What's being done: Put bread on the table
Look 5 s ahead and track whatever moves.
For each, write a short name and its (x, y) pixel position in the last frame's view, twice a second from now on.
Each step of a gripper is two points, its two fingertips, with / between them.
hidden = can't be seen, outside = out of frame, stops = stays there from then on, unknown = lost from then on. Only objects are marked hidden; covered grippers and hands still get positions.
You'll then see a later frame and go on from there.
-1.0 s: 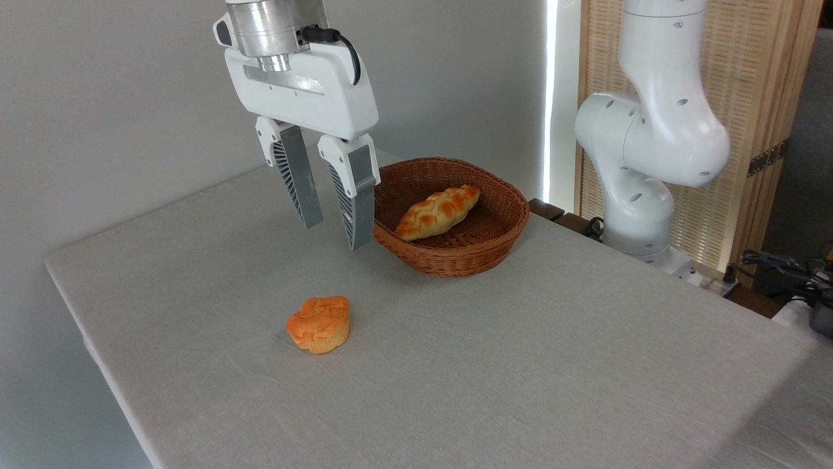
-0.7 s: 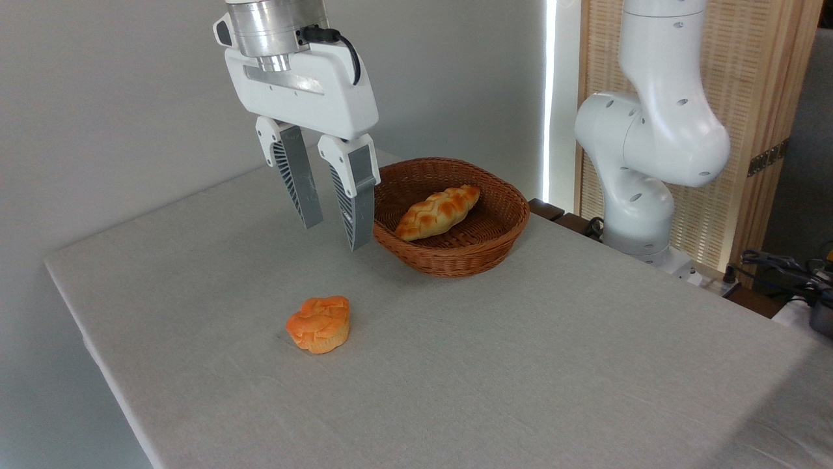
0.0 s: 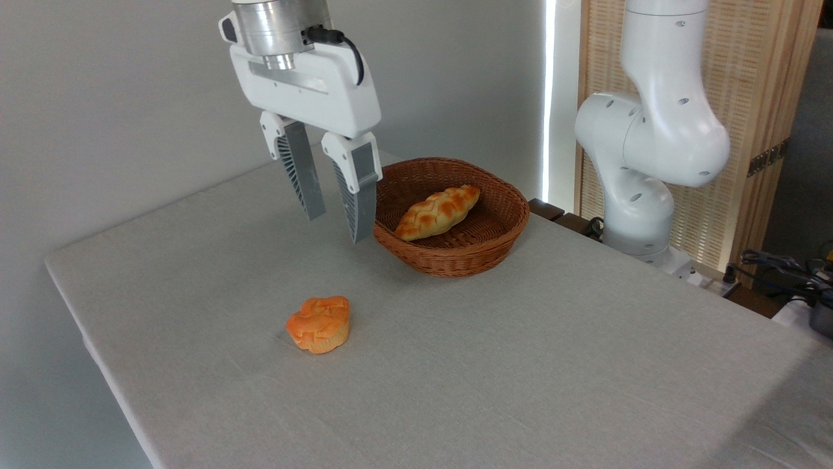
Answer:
long braided bread: (437, 212) (437, 212) (437, 212) (437, 212) (437, 213) (435, 208) (412, 194) (348, 236) (285, 279) (287, 289) (288, 293)
robot gripper: (318, 218)/(363, 240) (391, 177)/(426, 198) (415, 190)/(446, 211) (418, 199)/(447, 223) (421, 205)/(447, 227) (423, 201)/(438, 213) (404, 179)/(418, 188) (346, 207)/(361, 215) (289, 234)/(303, 242) (274, 222)/(300, 243) (275, 213)/(309, 240)

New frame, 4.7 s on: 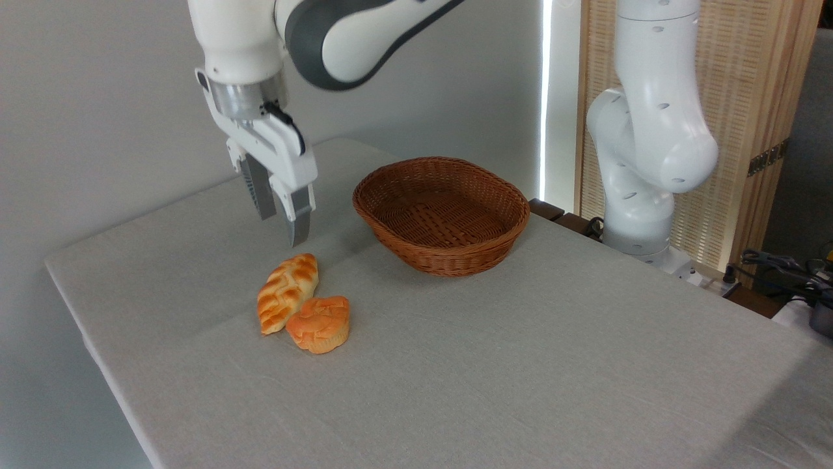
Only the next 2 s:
robot gripper: (268, 218)/(299, 244) (280, 211)/(316, 237) (291, 203)/(332, 231) (300, 203)/(344, 230) (304, 205)/(349, 232)

